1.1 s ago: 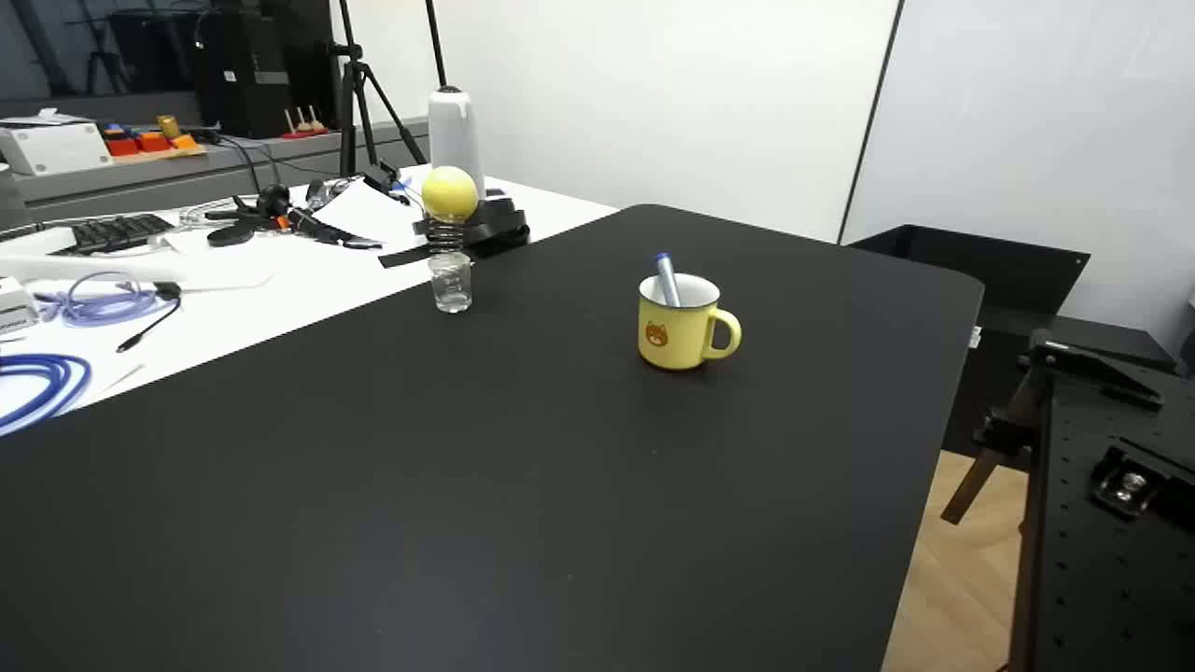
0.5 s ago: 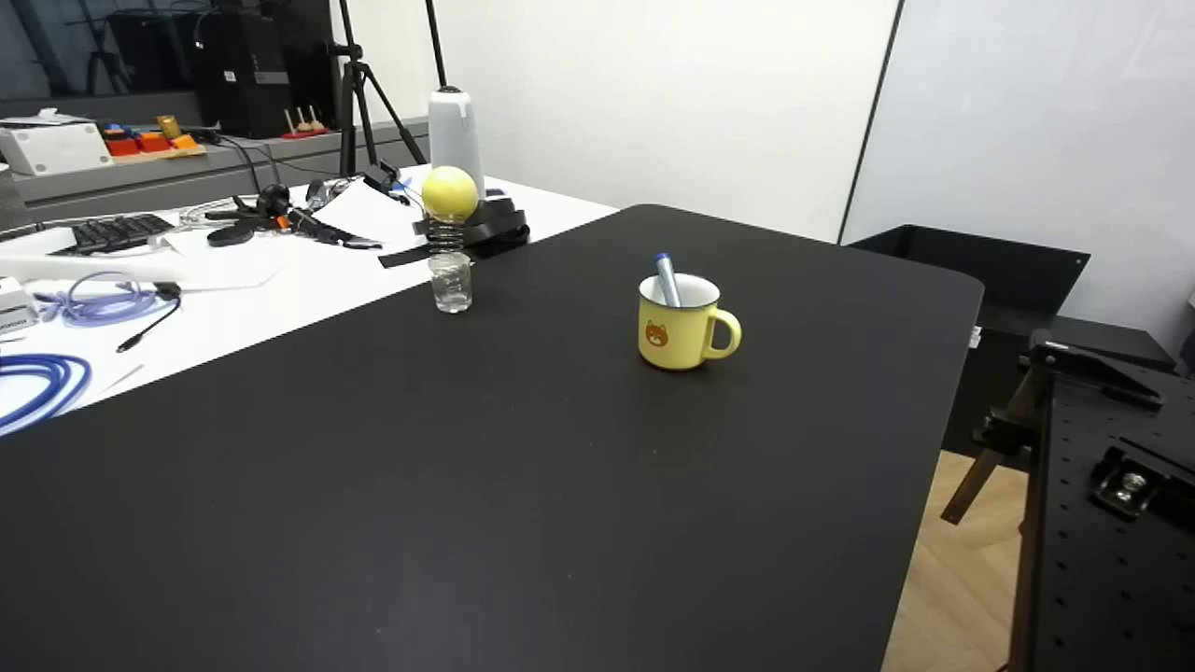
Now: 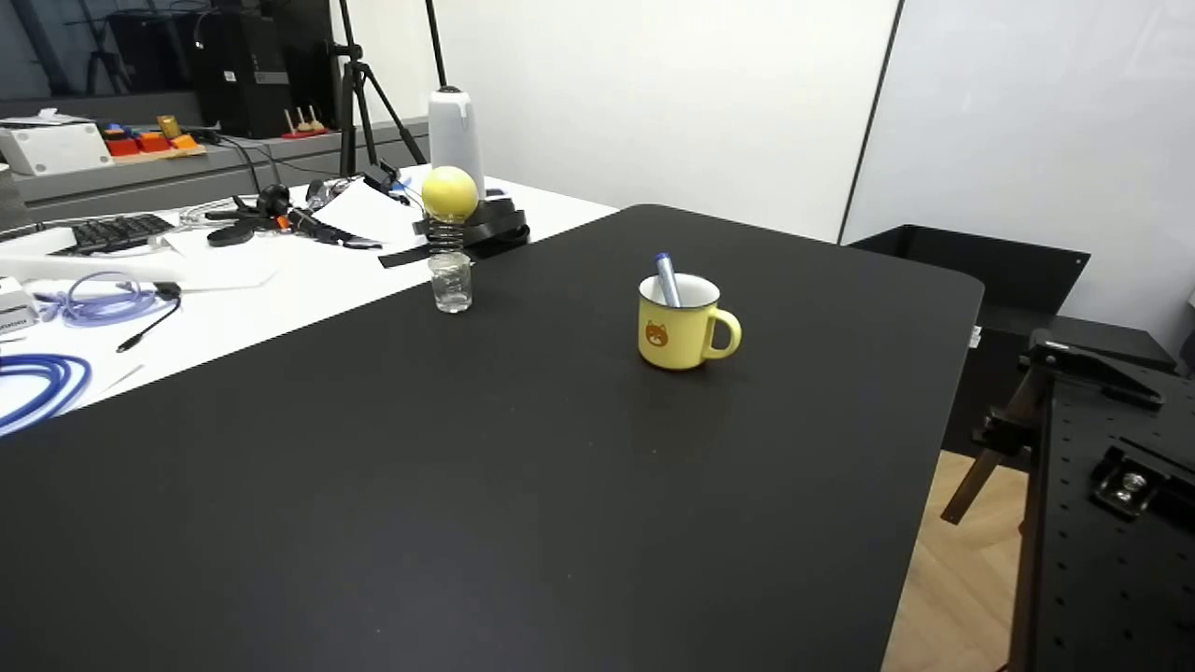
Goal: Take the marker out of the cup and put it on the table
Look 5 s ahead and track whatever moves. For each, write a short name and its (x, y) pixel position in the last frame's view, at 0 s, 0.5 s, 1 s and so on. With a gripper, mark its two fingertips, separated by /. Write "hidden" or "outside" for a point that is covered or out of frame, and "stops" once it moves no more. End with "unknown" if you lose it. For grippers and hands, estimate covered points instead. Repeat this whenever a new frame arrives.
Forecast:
grey marker with blue cap: (672, 306) (672, 306) (672, 306) (672, 306) (672, 306) (672, 306) (673, 306) (674, 306) (673, 300) (666, 259) (649, 211)
black two-finger gripper: outside (750, 57)/(789, 38) (741, 93)/(782, 73) (697, 161)/(743, 139) (652, 228)/(704, 206) (640, 252)/(695, 231) (644, 259)/(686, 243) (650, 263)/(675, 252) (651, 260)/(667, 252) (641, 220)/(658, 212) (623, 169)/(640, 162)

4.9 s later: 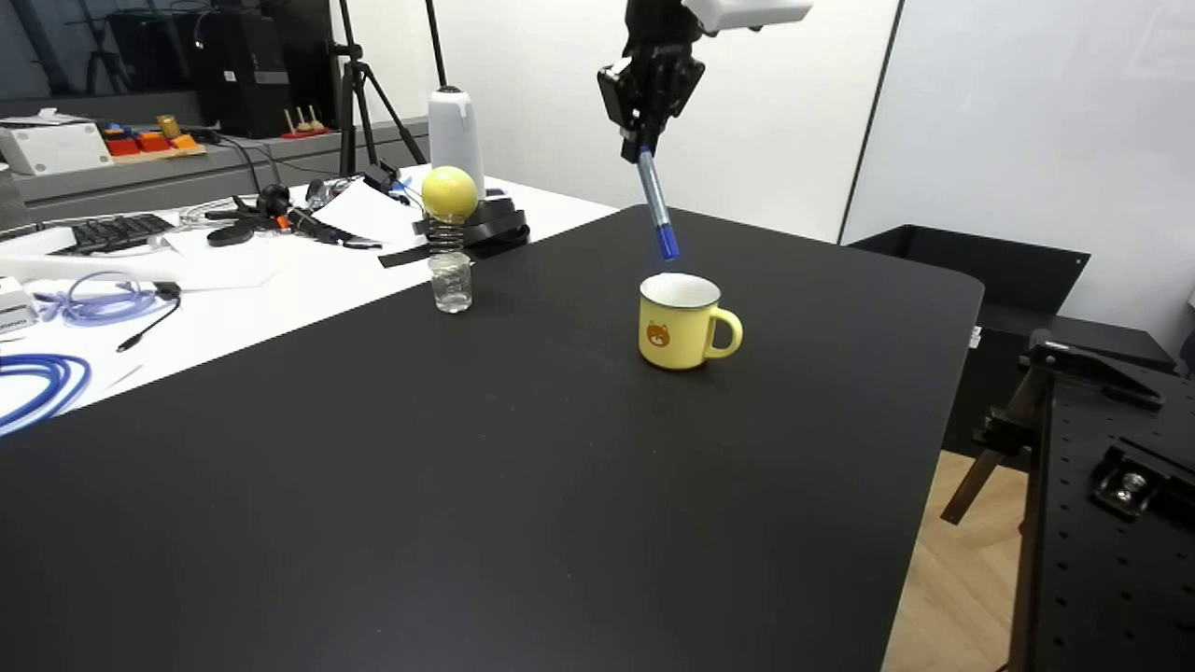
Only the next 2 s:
grey marker with blue cap: (655, 202) (630, 238) (605, 274) (648, 340) (652, 405)
black two-finger gripper: (631, 161)/(648, 153) (601, 193)/(620, 185) (571, 226)/(592, 217) (604, 291)/(623, 282) (624, 323)/(646, 312)

